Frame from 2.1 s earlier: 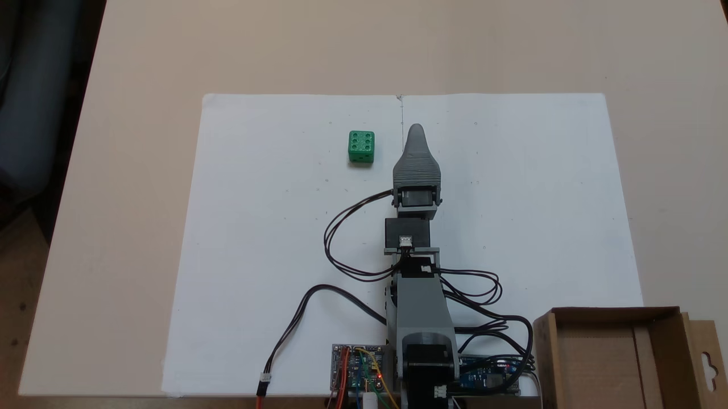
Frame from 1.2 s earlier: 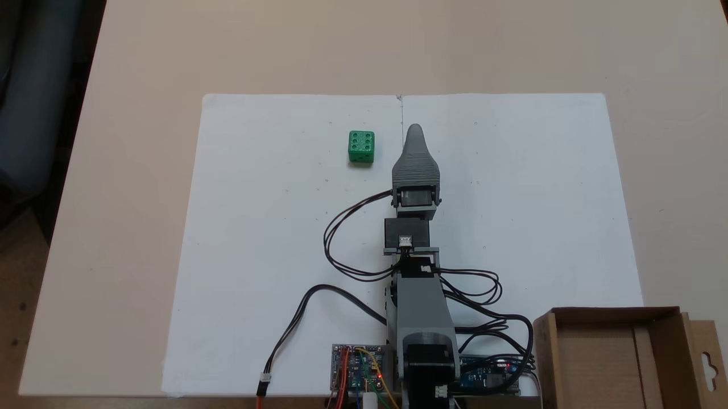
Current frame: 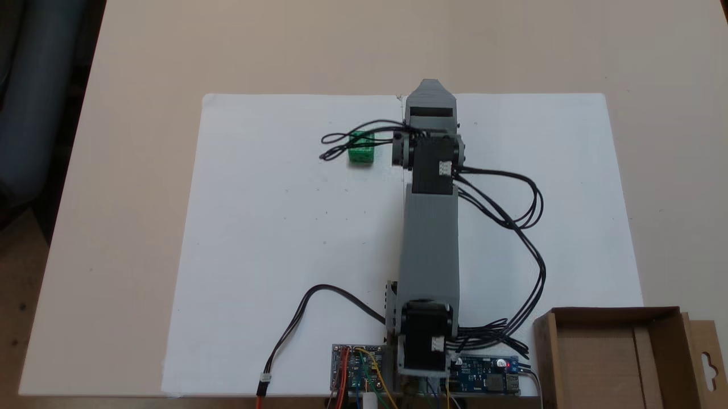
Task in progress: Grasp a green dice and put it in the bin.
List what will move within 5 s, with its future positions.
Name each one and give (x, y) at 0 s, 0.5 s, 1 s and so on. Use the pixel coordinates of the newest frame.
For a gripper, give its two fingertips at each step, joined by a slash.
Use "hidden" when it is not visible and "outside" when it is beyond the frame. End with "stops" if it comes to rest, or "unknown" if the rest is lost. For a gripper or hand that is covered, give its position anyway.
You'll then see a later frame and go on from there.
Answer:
gray robot gripper: (430, 81)/(429, 87) (421, 116)/(421, 123) (400, 128)/(401, 135) (387, 122)/(388, 130) (379, 117)/(382, 130) (371, 107)/(376, 129) (366, 101)/(373, 131) (364, 108)/(372, 144) (362, 116)/(371, 153) (359, 122)/(369, 159) (352, 126)/(364, 163)

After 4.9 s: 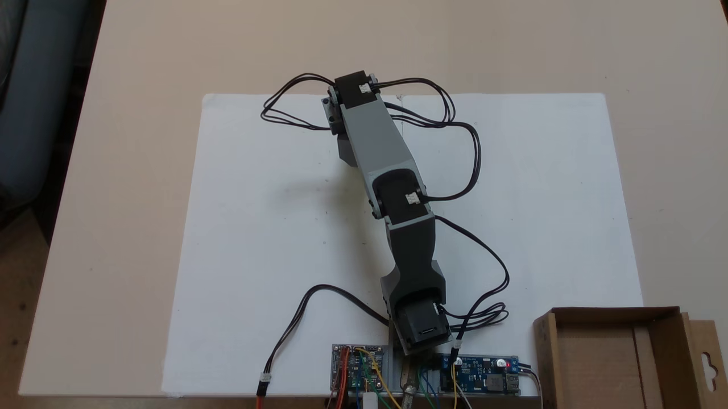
gray robot gripper: (353, 126)/(364, 164) (352, 125)/(363, 162) (354, 127)/(364, 163) (355, 128)/(365, 163) (355, 130)/(365, 162) (356, 133)/(364, 161) (359, 137)/(365, 159) (359, 137)/(365, 159) (373, 123)/(378, 146) (412, 106)/(412, 129) (512, 115)/(502, 135)

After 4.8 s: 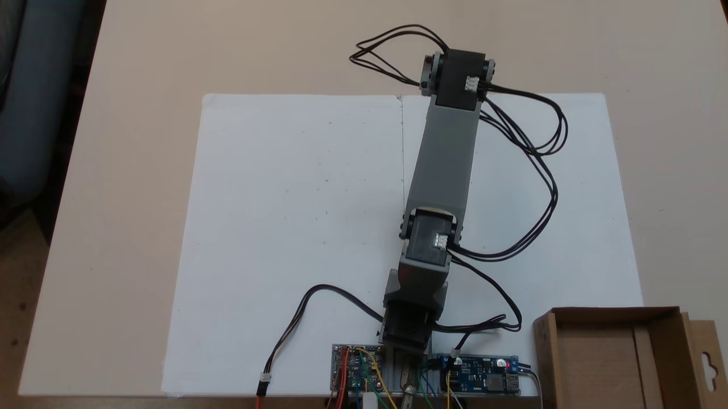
gray robot gripper: (454, 91)/(450, 115) (598, 151)/(580, 166) (622, 262)/(600, 267) (628, 350)/(604, 347) (638, 348)/(596, 343) (657, 230)/(611, 244) (522, 102)/(502, 139) (469, 98)/(459, 130) (447, 123)/(440, 143) (424, 148)/(422, 156) (420, 144)/(419, 150)

